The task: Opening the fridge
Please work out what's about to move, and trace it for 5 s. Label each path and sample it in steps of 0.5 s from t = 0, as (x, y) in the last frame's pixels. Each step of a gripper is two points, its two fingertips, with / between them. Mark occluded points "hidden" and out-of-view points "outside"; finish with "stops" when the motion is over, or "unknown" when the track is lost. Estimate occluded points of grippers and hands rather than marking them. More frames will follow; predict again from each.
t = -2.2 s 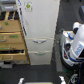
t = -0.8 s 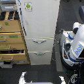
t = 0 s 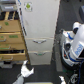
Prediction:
robot's right gripper: (28, 61)/(33, 67) (29, 55)/(34, 58) (28, 48)/(34, 50) (28, 44)/(34, 46) (26, 41)/(32, 42) (22, 39)/(28, 40) (20, 35)/(27, 36) (20, 31)/(26, 31) (21, 29)/(27, 29) (21, 27)/(27, 27) (22, 25)/(26, 25)

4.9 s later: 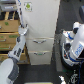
white fridge door: (39, 18) (39, 18) (39, 18) (38, 18) (38, 20) (38, 25) (42, 28) (47, 30) (59, 31) (68, 30) (72, 28)
robot's right gripper: (22, 25)/(26, 25) (23, 26)/(25, 26) (23, 28)/(25, 28) (23, 28)/(25, 28) (24, 36)/(26, 36) (23, 48)/(23, 48) (27, 58)/(28, 59) (31, 52)/(33, 55) (46, 52)/(50, 59) (51, 57)/(57, 69) (34, 51)/(40, 58)

